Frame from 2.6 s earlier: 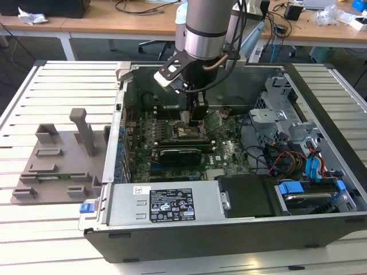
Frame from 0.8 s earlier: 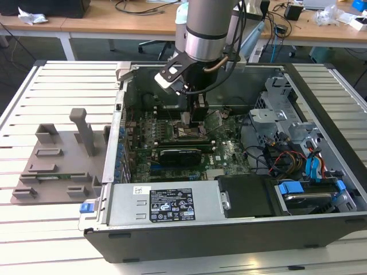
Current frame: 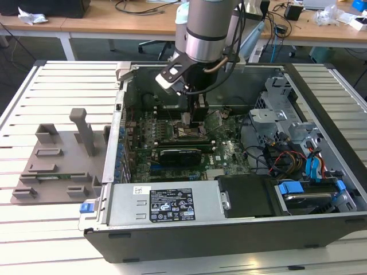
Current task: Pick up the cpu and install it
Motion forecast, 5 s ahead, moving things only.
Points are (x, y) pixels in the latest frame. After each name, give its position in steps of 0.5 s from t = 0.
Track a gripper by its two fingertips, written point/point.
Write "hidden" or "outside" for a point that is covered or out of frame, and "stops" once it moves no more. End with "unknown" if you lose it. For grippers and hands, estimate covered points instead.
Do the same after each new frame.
silver square CPU: (191, 119) (191, 121) (192, 123) (192, 125) (190, 126) (189, 127) stops
gripper: (193, 127)/(190, 115) (193, 128)/(191, 116) (193, 131)/(191, 119) (193, 132)/(190, 120) (192, 133)/(190, 121) (190, 135)/(188, 124) stops

